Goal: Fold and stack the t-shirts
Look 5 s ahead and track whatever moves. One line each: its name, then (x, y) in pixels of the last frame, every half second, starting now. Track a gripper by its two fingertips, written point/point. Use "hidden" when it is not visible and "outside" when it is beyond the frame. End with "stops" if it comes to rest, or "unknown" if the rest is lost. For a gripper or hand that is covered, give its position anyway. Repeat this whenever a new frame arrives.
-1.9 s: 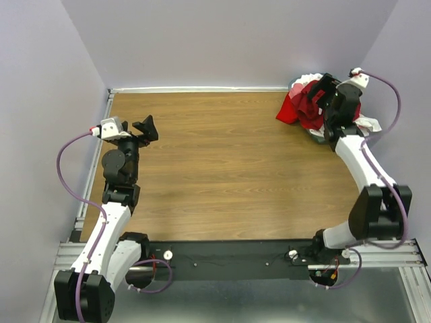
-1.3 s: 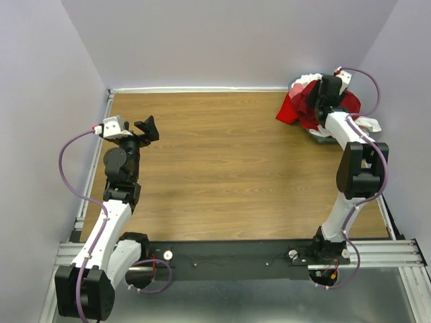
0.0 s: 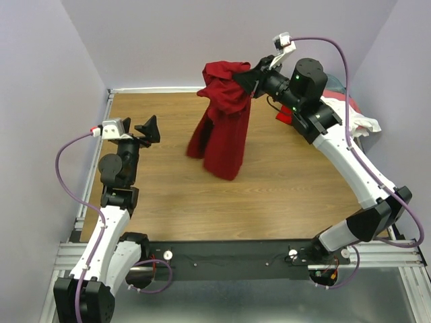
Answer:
dark red t-shirt: (222, 120) (228, 150) (229, 158) (229, 158) (229, 158) (229, 158) (229, 158) (229, 158) (229, 158) (228, 158) (226, 155)
robot's left gripper: (130, 117)/(153, 115) (140, 121)/(161, 118) (166, 123)/(182, 121) (176, 143)/(187, 141) (171, 157)/(182, 153) (175, 160)/(184, 157) (178, 158)/(186, 155) (178, 159)/(186, 157) (178, 161)/(184, 159) (182, 160)/(182, 160) (178, 121)/(178, 121)
robot's right gripper: (234, 75)/(234, 75) (256, 110)/(278, 113) (245, 132)/(264, 133) (237, 124)/(256, 125) (227, 128)/(244, 127) (226, 127)/(242, 126) (226, 128)/(242, 127) (226, 128)/(242, 127) (227, 128)/(243, 127) (231, 129)/(240, 128) (242, 121)/(242, 121)

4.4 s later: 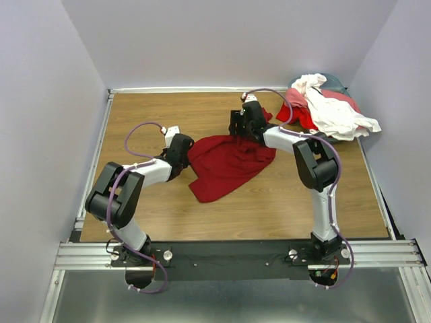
dark red t-shirt: (229, 158) (226, 155) (205, 138) (215, 159) (215, 160) (215, 160) (215, 159) (215, 147) (216, 136) (219, 146) (222, 155)
robot's left gripper: (182, 160)/(182, 160) (181, 134)/(181, 134) (150, 102)/(150, 102) (150, 113)/(150, 113) (155, 114)/(155, 114) (158, 115)/(158, 115) (155, 115)/(155, 115) (127, 96)/(127, 96) (129, 112)/(129, 112) (146, 122)/(146, 122) (154, 121)/(154, 121)
robot's right gripper: (229, 129)/(242, 128) (238, 126)/(238, 126) (280, 105)/(280, 105) (276, 126)/(296, 130) (236, 134)/(250, 134) (226, 130)/(236, 129) (231, 130)/(231, 130) (283, 73)/(283, 73) (292, 114)/(312, 115) (265, 136)/(281, 138) (260, 155)/(275, 157)

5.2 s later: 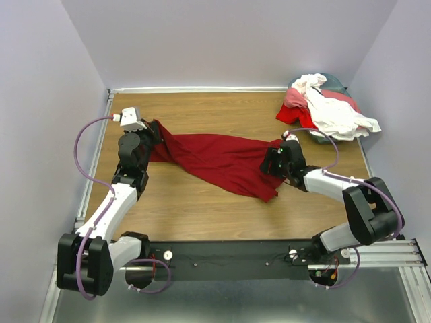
dark red t-shirt: (224, 159) (224, 159) (224, 159) (224, 159) (223, 159) (219, 155) (216, 152) (220, 157) (224, 161) stops
robot's left gripper: (155, 121)/(155, 121) (155, 120)/(155, 120) (144, 120)/(144, 120) (150, 122)/(150, 122) stops
robot's right gripper: (260, 166)/(273, 168) (262, 156)/(262, 156) (264, 125)/(266, 125) (268, 172)/(278, 174) (264, 187)/(277, 190) (268, 189)/(268, 189) (261, 160)/(261, 160) (233, 201)/(247, 196) (251, 190)/(263, 190) (246, 182)/(255, 183) (246, 186)/(253, 187)

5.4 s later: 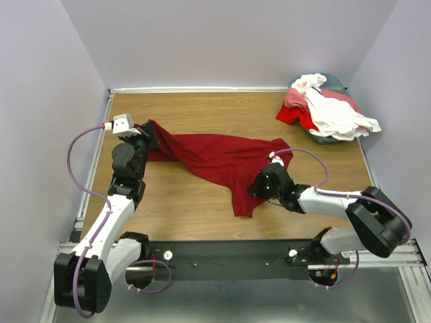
dark red t-shirt: (226, 163) (226, 163) (226, 163) (226, 160) (224, 155) (225, 158) (225, 159) (225, 159) (225, 159) (222, 149) (217, 129)
robot's left gripper: (151, 121)/(151, 121) (151, 121)/(151, 121) (151, 121)/(151, 121) (148, 122)/(148, 122) (146, 119)/(146, 119) (150, 123)/(150, 123) (150, 123)/(150, 123) (150, 123)/(150, 123) (150, 122)/(150, 122) (146, 121)/(146, 121) (117, 97)/(117, 97)
robot's right gripper: (248, 189)/(250, 190) (247, 191)/(251, 191) (248, 193)/(248, 193) (254, 167)/(254, 167) (264, 135)/(264, 135) (263, 136)/(277, 139) (272, 144)/(281, 147) (267, 150)/(274, 152) (268, 148)/(269, 148) (274, 132)/(274, 132) (299, 77)/(299, 77)

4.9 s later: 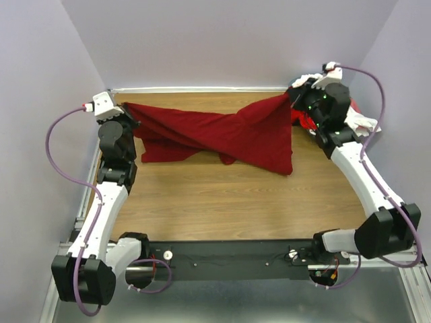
dark red t-shirt: (218, 134) (220, 130) (223, 141) (222, 147) (223, 110) (223, 123) (215, 139) (215, 147) (216, 154) stops
robot's left gripper: (124, 104)/(124, 104) (87, 88)/(87, 88) (80, 83)/(80, 83) (129, 68)/(129, 68) (77, 85)/(77, 85) (48, 114)/(48, 114) (84, 79)/(84, 79) (107, 64)/(130, 54) (135, 83)/(157, 76) (157, 125)/(176, 120) (165, 135)/(183, 131)
robot's right gripper: (290, 88)/(290, 88) (353, 54)/(353, 54) (393, 53)/(393, 53) (319, 44)/(319, 44) (359, 31)/(359, 31) (408, 9)/(408, 9) outside (269, 41)/(290, 43) (268, 77)/(287, 82) (249, 118)/(265, 122) (244, 122)/(259, 127)

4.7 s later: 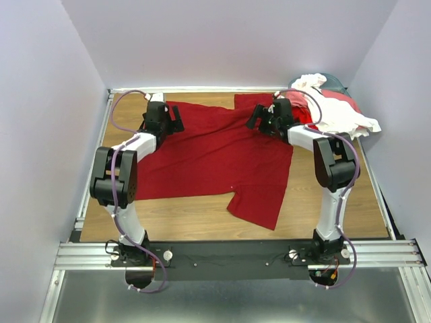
dark red t-shirt: (216, 153) (216, 150) (215, 146) stops
robot's left gripper: (162, 128)/(180, 124) (167, 133)/(183, 129) (163, 128)/(179, 124) (168, 152)/(187, 149) (166, 162)/(184, 157) (166, 153)/(183, 148) (157, 148)/(175, 142) (140, 175)/(151, 163) (140, 186)/(147, 175) (142, 194)/(148, 184) (134, 192)/(141, 181)
robot's right gripper: (246, 125)/(262, 129) (242, 117)/(257, 122) (238, 113)/(253, 118) (239, 126)/(255, 128) (240, 142)/(256, 144) (237, 136)/(253, 139) (243, 138)/(259, 141) (258, 150)/(276, 154) (264, 154)/(281, 159) (267, 159)/(284, 165) (268, 162)/(285, 168)

